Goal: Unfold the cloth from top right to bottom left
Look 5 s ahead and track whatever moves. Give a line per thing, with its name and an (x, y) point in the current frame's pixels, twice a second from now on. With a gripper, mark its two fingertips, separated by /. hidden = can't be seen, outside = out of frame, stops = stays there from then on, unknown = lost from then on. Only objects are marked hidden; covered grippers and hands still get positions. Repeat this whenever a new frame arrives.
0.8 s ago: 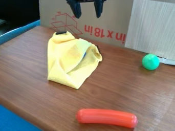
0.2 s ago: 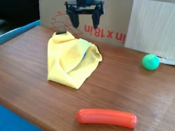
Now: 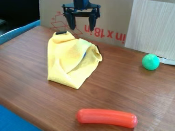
yellow cloth: (72, 60) (72, 60) (72, 60) (72, 59) (71, 59) (71, 59) (67, 58) (61, 55) (55, 55) (48, 57) (46, 58)
black robot gripper: (73, 30)/(92, 31) (72, 38)/(90, 38) (70, 45)/(89, 43) (71, 42)/(84, 40) (71, 38)/(78, 37) (60, 39)/(65, 37) (42, 42)/(47, 40) (24, 47)/(29, 45) (12, 55)/(17, 53) (3, 54)/(8, 52) (0, 54)/(2, 53)

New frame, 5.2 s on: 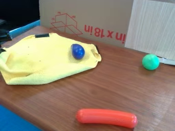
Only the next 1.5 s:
yellow cloth: (46, 58) (43, 59) (41, 60) (39, 60)
blue egg-shaped toy: (78, 51) (77, 52) (74, 52) (72, 53)

